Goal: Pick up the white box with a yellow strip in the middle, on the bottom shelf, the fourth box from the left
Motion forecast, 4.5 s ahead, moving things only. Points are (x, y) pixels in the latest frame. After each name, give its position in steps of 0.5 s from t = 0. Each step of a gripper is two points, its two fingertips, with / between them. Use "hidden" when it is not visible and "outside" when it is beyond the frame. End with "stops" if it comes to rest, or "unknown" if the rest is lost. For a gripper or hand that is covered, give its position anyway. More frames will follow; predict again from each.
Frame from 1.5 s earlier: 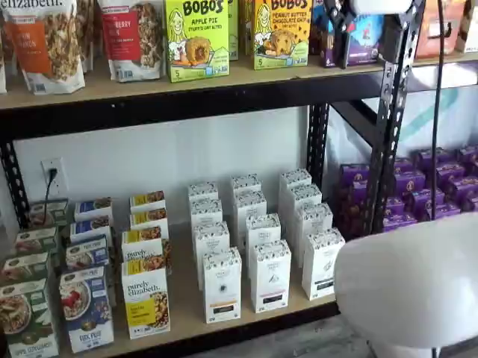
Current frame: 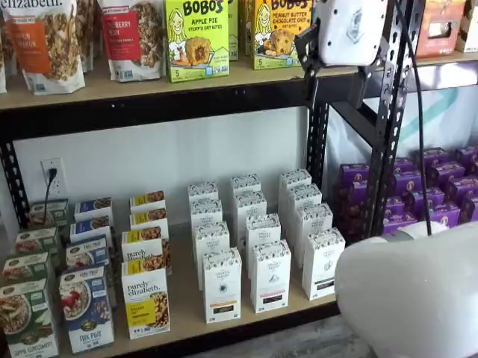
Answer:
gripper: (309, 101)/(353, 102) (290, 119)/(332, 118) (273, 138)/(313, 136) (263, 163)/(302, 157) (242, 193)/(279, 189) (230, 210)/(266, 205) (230, 218)/(263, 212) (232, 224)/(264, 217) (231, 233)/(262, 227) (230, 240)/(260, 234)

